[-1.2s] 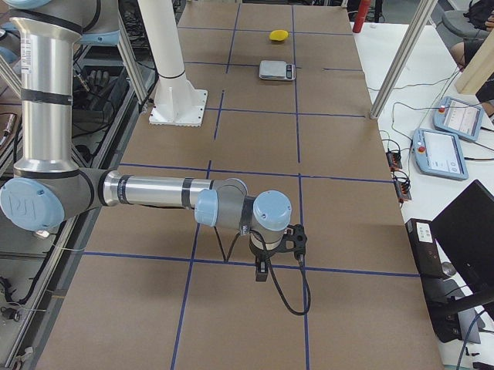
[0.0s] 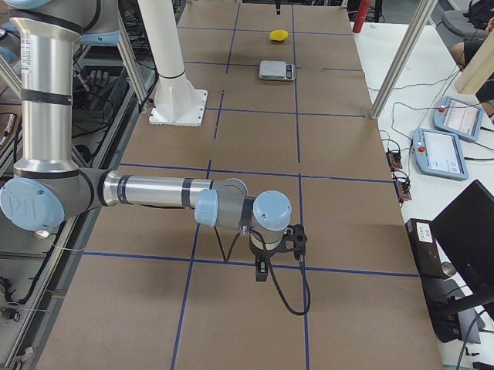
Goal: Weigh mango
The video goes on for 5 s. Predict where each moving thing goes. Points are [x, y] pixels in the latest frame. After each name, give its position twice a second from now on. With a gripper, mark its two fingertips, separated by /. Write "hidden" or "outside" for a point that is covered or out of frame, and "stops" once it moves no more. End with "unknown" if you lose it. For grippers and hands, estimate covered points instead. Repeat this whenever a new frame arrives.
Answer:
yellow mango: [279, 35] [279, 35] [279, 35] [279, 35] [279, 33] [279, 29] [284, 37] [283, 50] [279, 59] [277, 65] [277, 65]
right gripper: [279, 14]/[279, 9] [280, 25]/[280, 20] [281, 36]/[281, 31] [280, 38]/[280, 33] [279, 39]/[279, 35] [279, 34]/[279, 30] [285, 42]/[285, 38] [285, 56]/[285, 51] [281, 65]/[281, 60] [278, 70]/[278, 66] outside

